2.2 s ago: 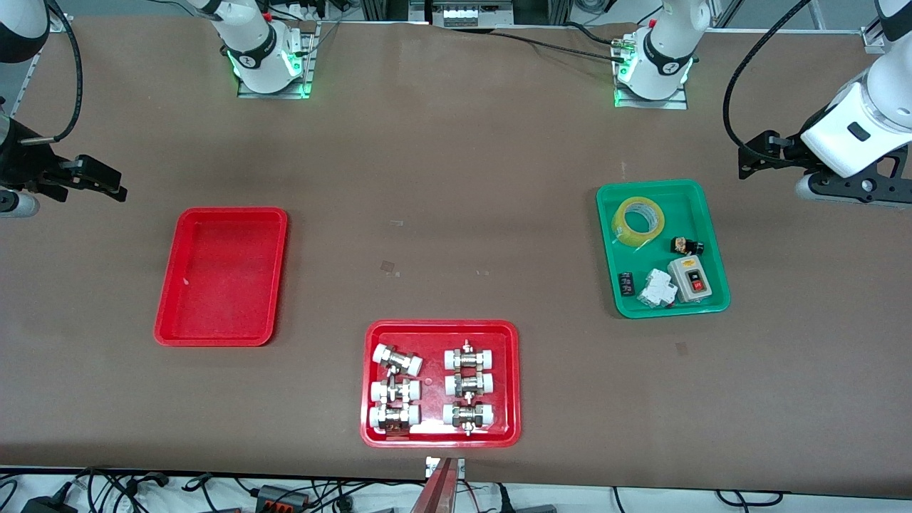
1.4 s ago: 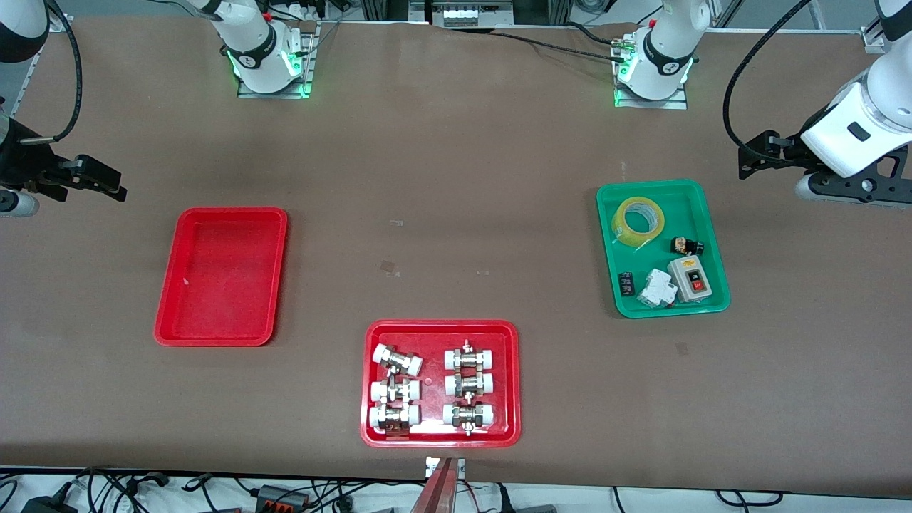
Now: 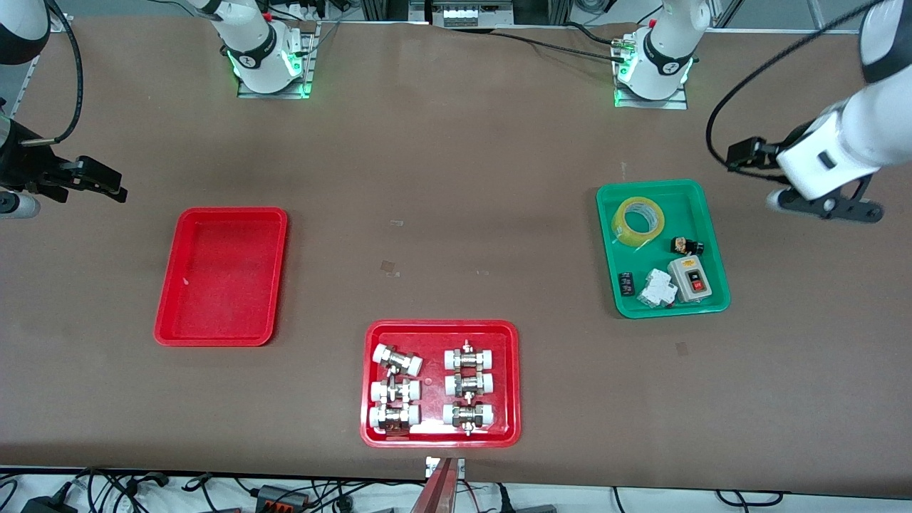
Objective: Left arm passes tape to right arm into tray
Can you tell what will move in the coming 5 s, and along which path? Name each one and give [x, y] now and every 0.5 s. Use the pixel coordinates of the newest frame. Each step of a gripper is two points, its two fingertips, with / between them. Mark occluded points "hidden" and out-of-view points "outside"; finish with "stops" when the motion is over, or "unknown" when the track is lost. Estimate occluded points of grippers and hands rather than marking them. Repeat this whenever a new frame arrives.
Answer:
yellow tape roll: [638, 221] [638, 221] [638, 221] [639, 218] [640, 215] [626, 224] [552, 239] [468, 257] [420, 268] [405, 275] [398, 281]
robot's left gripper: [731, 166]/[786, 174] [670, 215]/[713, 223] [646, 203]/[681, 206] [643, 209]/[670, 211] [652, 212]/[660, 212] [644, 222]/[653, 222] [560, 224]/[568, 225] [478, 253]/[485, 253] [429, 265]/[435, 263] [412, 269]/[418, 267] [405, 272]/[411, 269]
robot's right gripper: [68, 198]/[121, 198] [68, 198]/[122, 198] [67, 198]/[121, 198] [67, 199]/[121, 199] [67, 199]/[121, 199] [67, 199]/[121, 199] [99, 211]/[150, 209] [194, 230]/[238, 221] [296, 248]/[327, 238] [330, 288]/[356, 265] [357, 301]/[380, 275]

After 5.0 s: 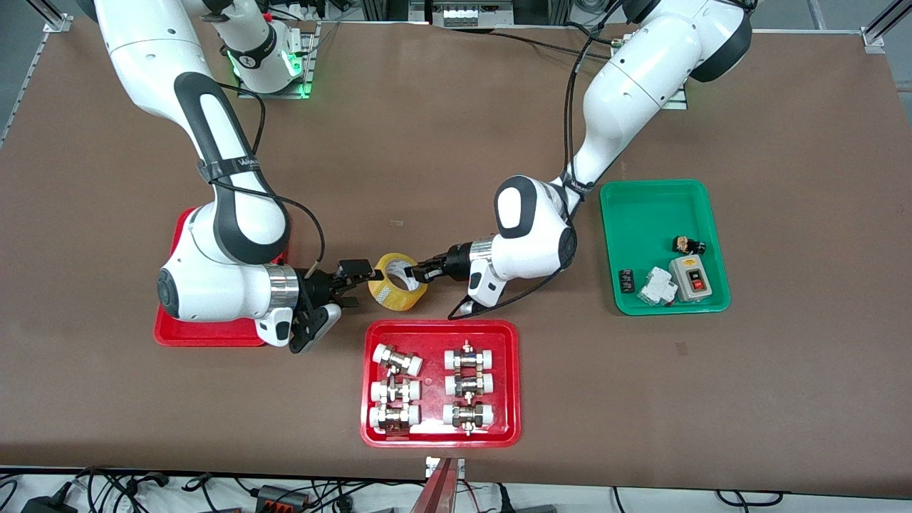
yellow tape roll: [398, 281] [398, 282] [399, 282] [400, 282] [400, 283] [401, 285] [394, 287] [351, 282] [288, 272] [225, 262] [227, 265]
robot's left gripper: [405, 272]/[411, 269] [405, 273]/[411, 269] [405, 273]/[411, 269] [406, 273]/[412, 270] [406, 274]/[413, 270] [423, 301]/[442, 289] [542, 294]/[579, 291] [628, 238]/[676, 237] [706, 170]/[769, 162] [678, 153]/[736, 145] [686, 140]/[741, 129]
robot's right gripper: [356, 301]/[380, 276] [368, 298]/[390, 272] [374, 296]/[394, 273] [380, 293]/[393, 279] [381, 294]/[393, 279] [383, 296]/[395, 282] [381, 296]/[392, 281] [323, 302]/[335, 289] [207, 282]/[215, 276] [207, 268]/[214, 264] [208, 270]/[218, 265]

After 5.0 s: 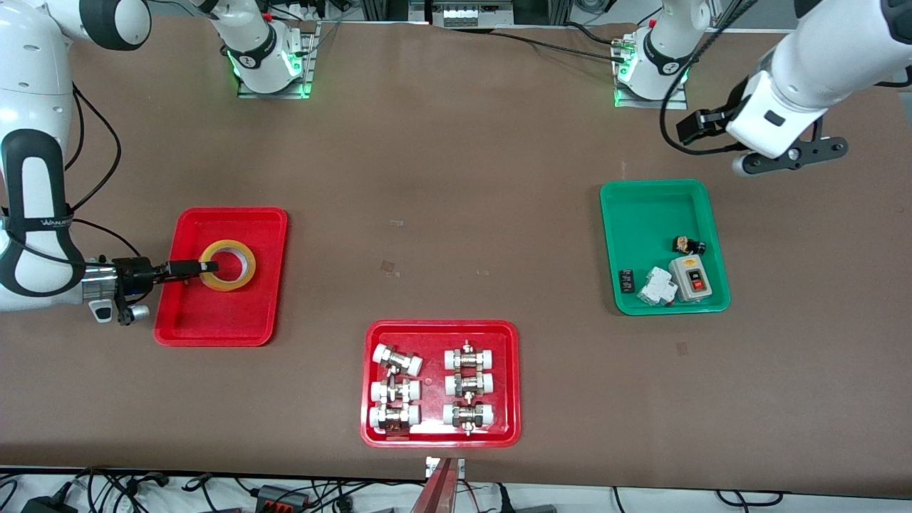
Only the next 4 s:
robot's left gripper: [685, 139]/[740, 128] [689, 144]/[743, 133] [707, 150]/[762, 142] [713, 153]/[768, 144] [728, 169]/[783, 159] [742, 173]/[799, 162] [743, 169]/[800, 157] [737, 176]/[792, 166] [738, 176]/[793, 166]
robot's right gripper: [209, 270]/[218, 265] [211, 282]/[234, 270] [182, 297]/[214, 278] [137, 290]/[186, 280] [90, 245]/[145, 245] [56, 244]/[113, 246] [53, 242]/[110, 244] [69, 206]/[123, 207] [74, 191]/[127, 193]

